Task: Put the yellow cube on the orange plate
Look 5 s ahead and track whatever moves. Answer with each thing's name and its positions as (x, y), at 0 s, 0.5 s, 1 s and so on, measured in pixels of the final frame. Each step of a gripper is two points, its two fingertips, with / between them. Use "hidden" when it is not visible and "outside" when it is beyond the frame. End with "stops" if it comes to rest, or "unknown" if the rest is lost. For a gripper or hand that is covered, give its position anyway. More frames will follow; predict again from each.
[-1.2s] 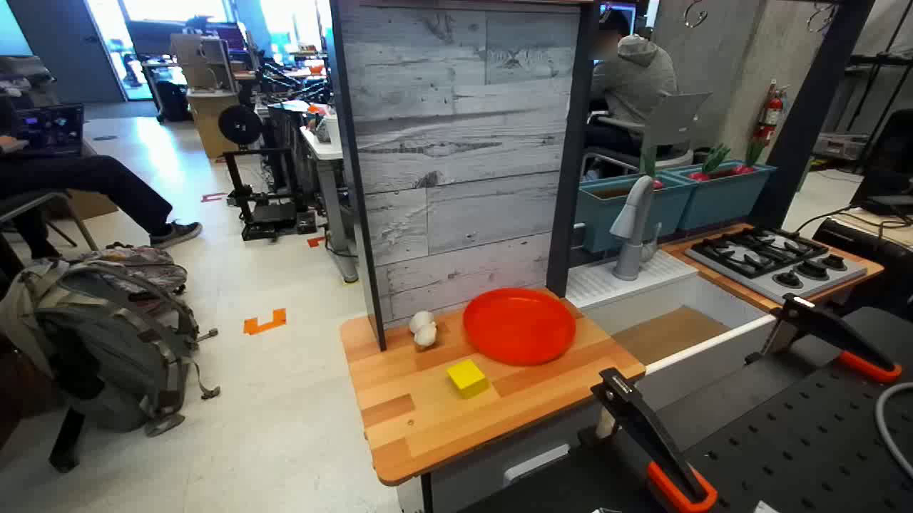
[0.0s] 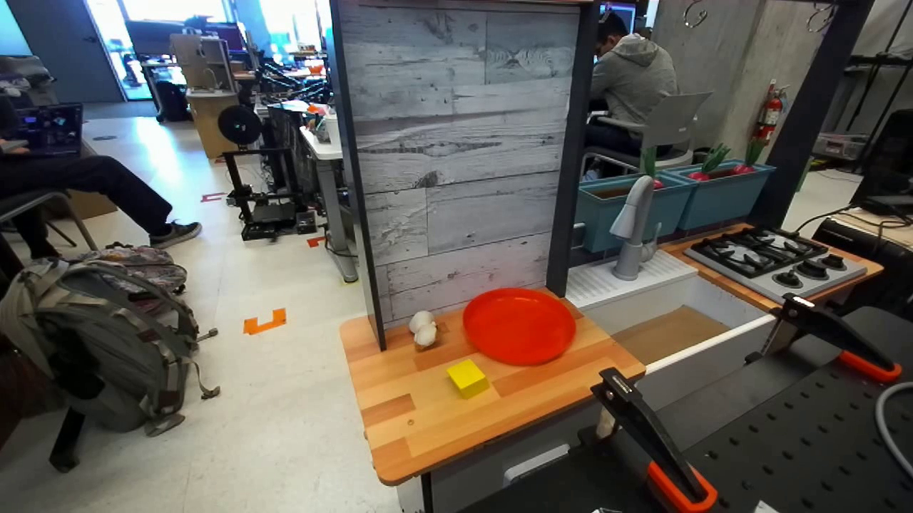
gripper: outside (721, 90)/(641, 108) (682, 154)/(606, 179) (655, 187)/(577, 214) (598, 278)/(526, 308) (542, 319)/(477, 349) (495, 333)/(434, 360) (495, 332)/(434, 359) (482, 348)/(421, 371) (488, 372)/(426, 392) (499, 363)/(439, 382)

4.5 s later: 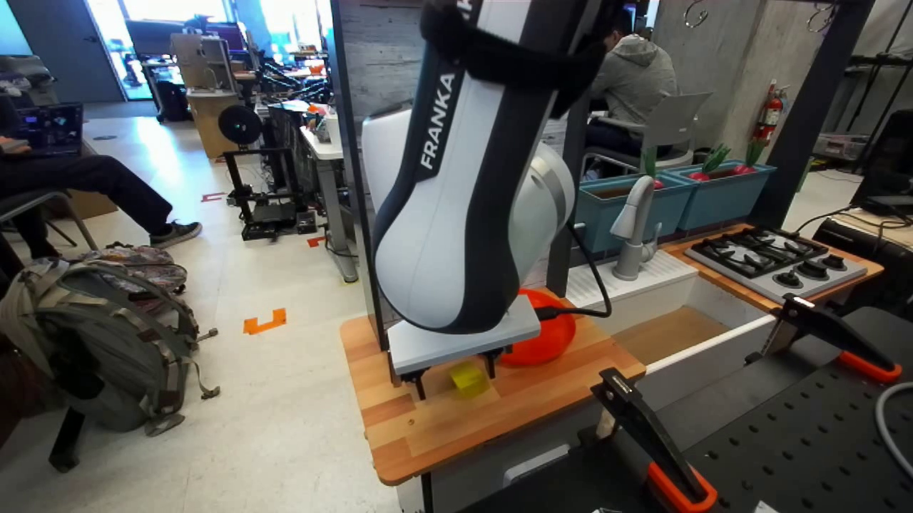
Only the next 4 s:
yellow cube: (466, 378) (466, 378) (466, 373) (466, 360) (479, 341) (519, 317) (532, 318) (533, 324) (534, 329)
gripper: (487, 372)/(425, 392) (498, 364)/(438, 383) (494, 373)/(457, 387) (481, 375)/(454, 386) (491, 338)/(464, 346) (538, 320)/(512, 325) (545, 322)/(520, 326) (551, 324)/(512, 330) (548, 314)/(494, 321)

